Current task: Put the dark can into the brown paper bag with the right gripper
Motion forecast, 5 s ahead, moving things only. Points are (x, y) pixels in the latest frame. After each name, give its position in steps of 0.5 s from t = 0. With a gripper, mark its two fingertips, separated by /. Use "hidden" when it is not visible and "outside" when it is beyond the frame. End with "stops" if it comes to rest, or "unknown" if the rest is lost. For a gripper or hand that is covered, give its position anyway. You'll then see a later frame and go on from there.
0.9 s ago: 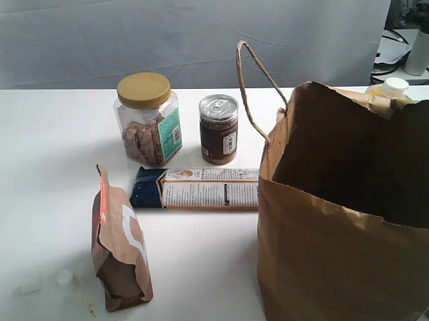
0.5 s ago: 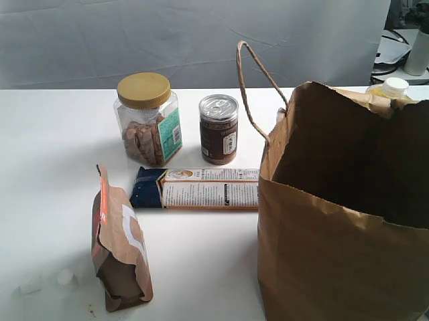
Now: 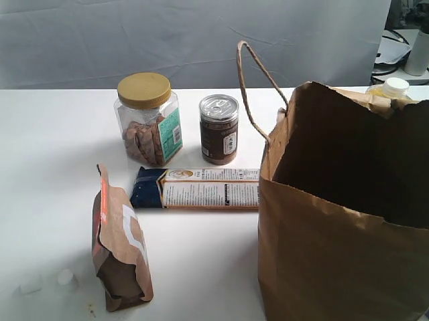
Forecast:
dark can with silver lid: (219, 129) (219, 129) (219, 129) (219, 129) (219, 129) (219, 129) (219, 129) (221, 130) (224, 115) (247, 63) (333, 60)
robot's right gripper: outside outside outside (194, 38)/(232, 40) (199, 90)/(235, 84) (199, 109)/(244, 95) (203, 121)/(247, 107) (198, 124)/(238, 110) (205, 122)/(241, 111) (215, 34)/(261, 21) outside

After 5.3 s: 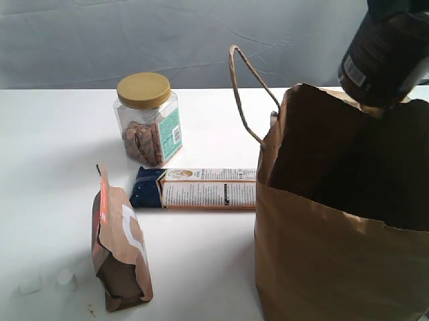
dark can with silver lid: (385, 59) (375, 155) (355, 181) hidden hidden hidden (349, 203) stops
robot's right gripper: (378, 6)/outside (365, 128)/outside (324, 154)/(387, 134) (316, 152)/(387, 130) (414, 46)/outside outside outside outside outside outside outside

